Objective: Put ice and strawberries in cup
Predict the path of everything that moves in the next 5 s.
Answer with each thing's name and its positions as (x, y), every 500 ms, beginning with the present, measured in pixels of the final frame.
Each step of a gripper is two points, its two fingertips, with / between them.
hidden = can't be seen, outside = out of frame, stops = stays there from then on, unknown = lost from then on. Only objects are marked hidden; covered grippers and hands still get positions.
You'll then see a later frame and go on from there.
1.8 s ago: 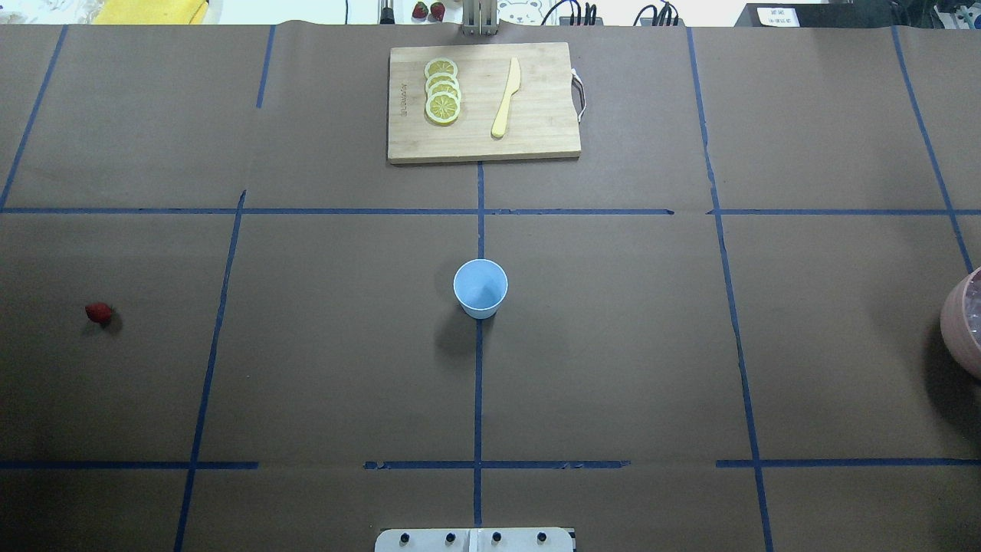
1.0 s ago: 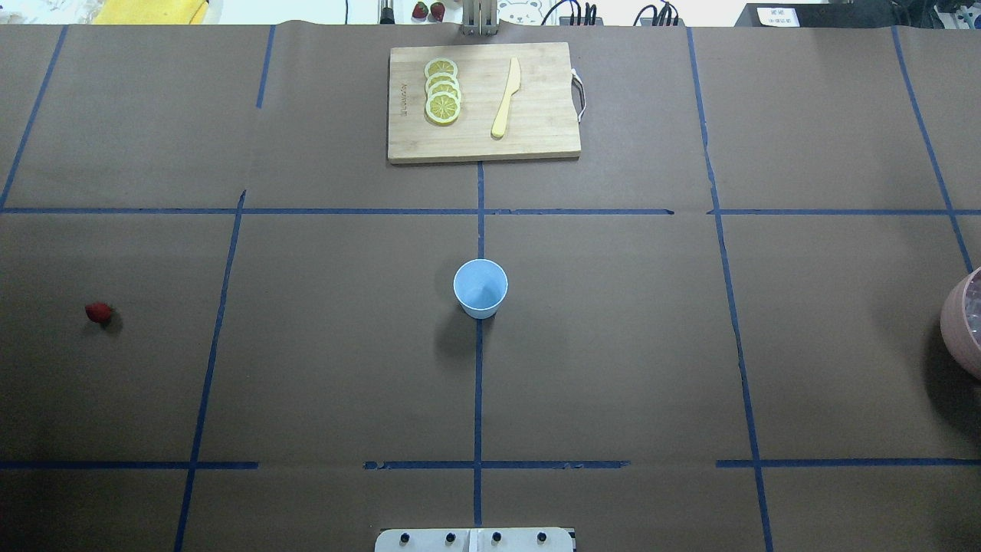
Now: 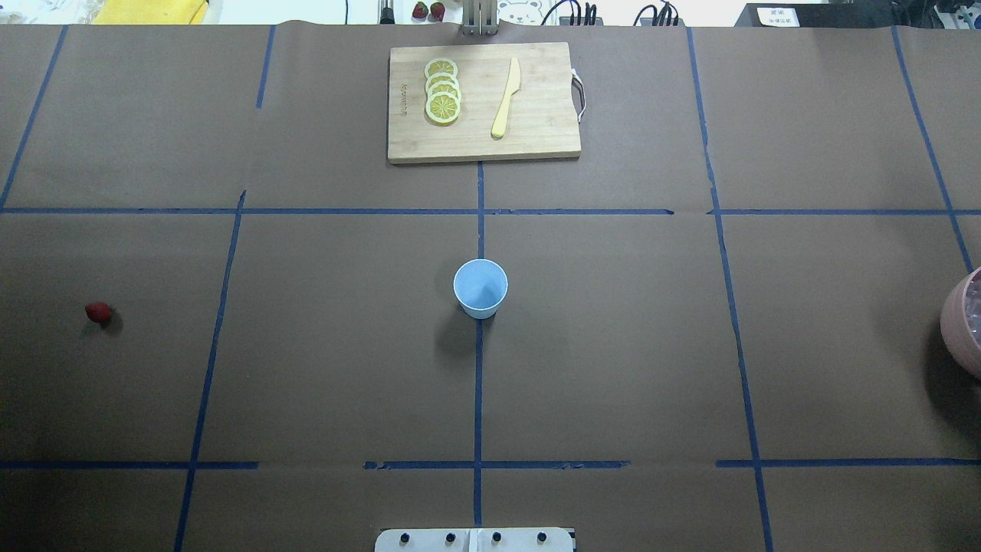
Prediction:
clear ice cube: hidden hidden hidden hidden hidden hidden hidden hidden (629, 208) (528, 265) (492, 283)
robot's right gripper: outside outside outside outside outside outside (921, 155)/(934, 149) (757, 152)/(772, 150) (604, 213)/(621, 212) (514, 271)/(530, 270) (484, 282)/(500, 281)

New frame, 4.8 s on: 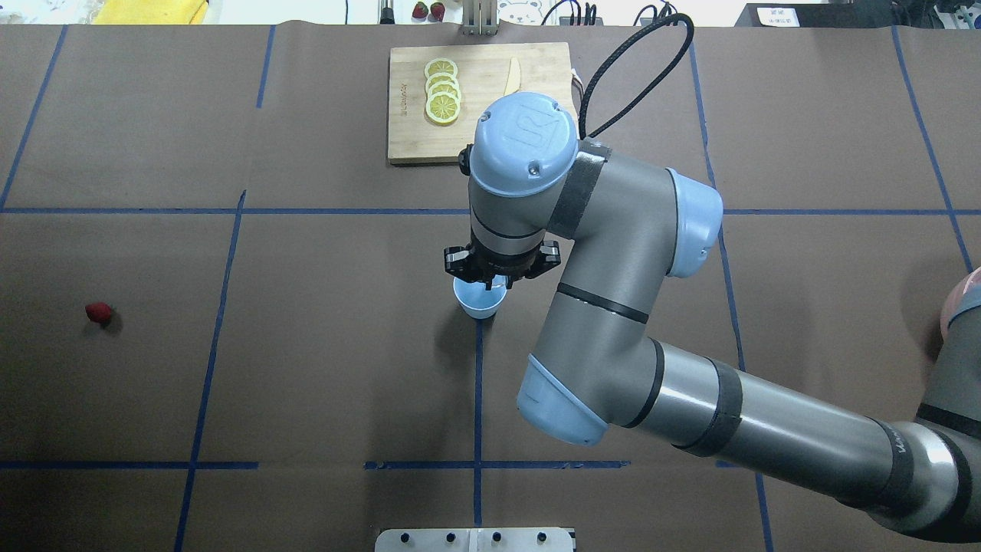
clear ice cube: (497, 284) (484, 281) (475, 278) (476, 281) (477, 292) stops
robot's right gripper: (490, 281)/(506, 280) (477, 280)/(493, 279) (467, 276)/(483, 275) (467, 278)/(483, 277) (458, 281)/(494, 278) (450, 265)/(510, 261) (522, 190)/(593, 190) (677, 176)/(752, 163) (830, 200)/(902, 172) outside outside

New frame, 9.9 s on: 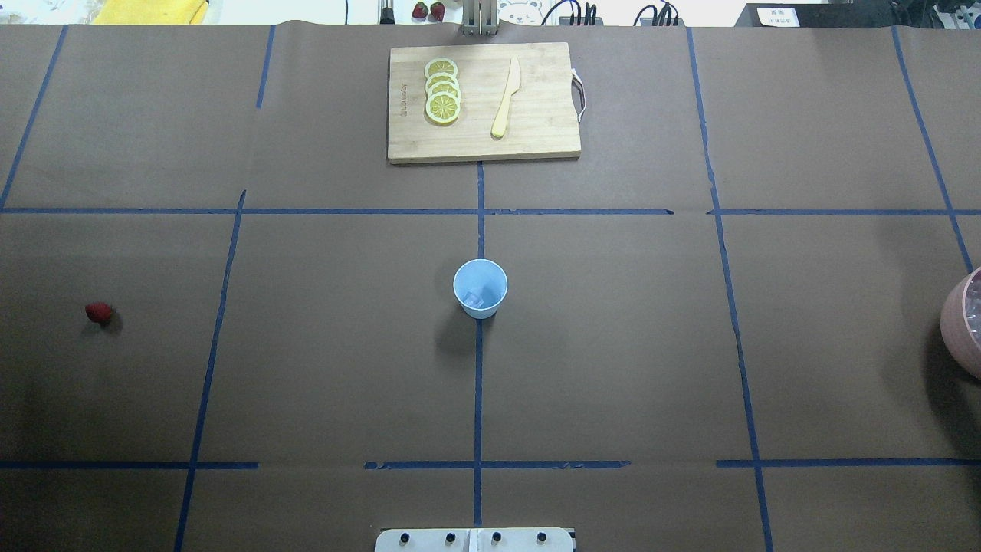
clear ice cube: hidden hidden hidden hidden hidden (719, 222) (594, 267) (494, 286) (481, 289) stops
robot's right gripper: outside outside outside outside (862, 188)/(877, 182) (705, 223)/(721, 219) (583, 269)/(599, 265) (483, 286)/(498, 283) (470, 291)/(484, 288) (472, 291)/(486, 288) (464, 291)/(493, 285)

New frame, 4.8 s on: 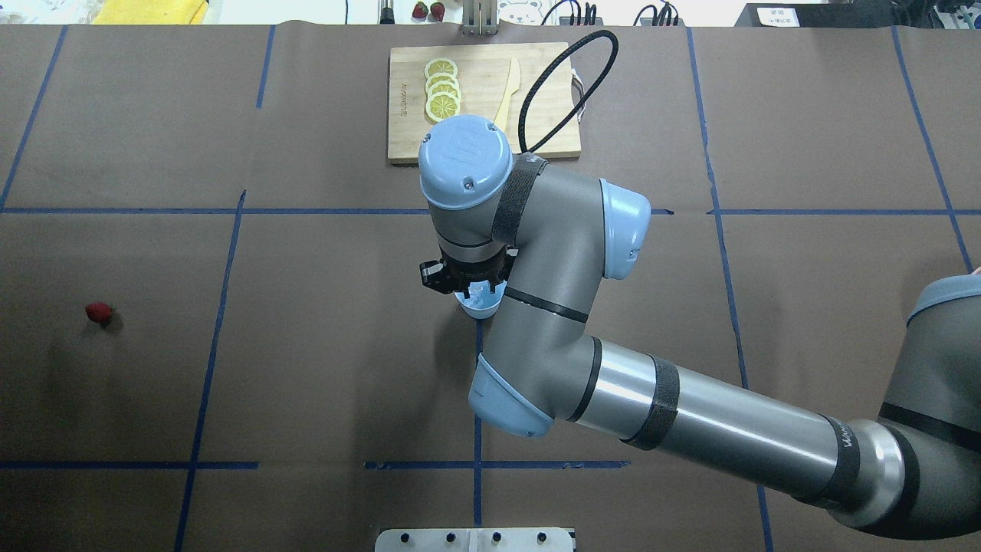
robot's right gripper: (469, 291)/(488, 287) (455, 291)/(497, 283) (446, 281)/(508, 269) (537, 233)/(608, 221) (750, 199)/(819, 179) (944, 231)/outside outside outside outside outside outside

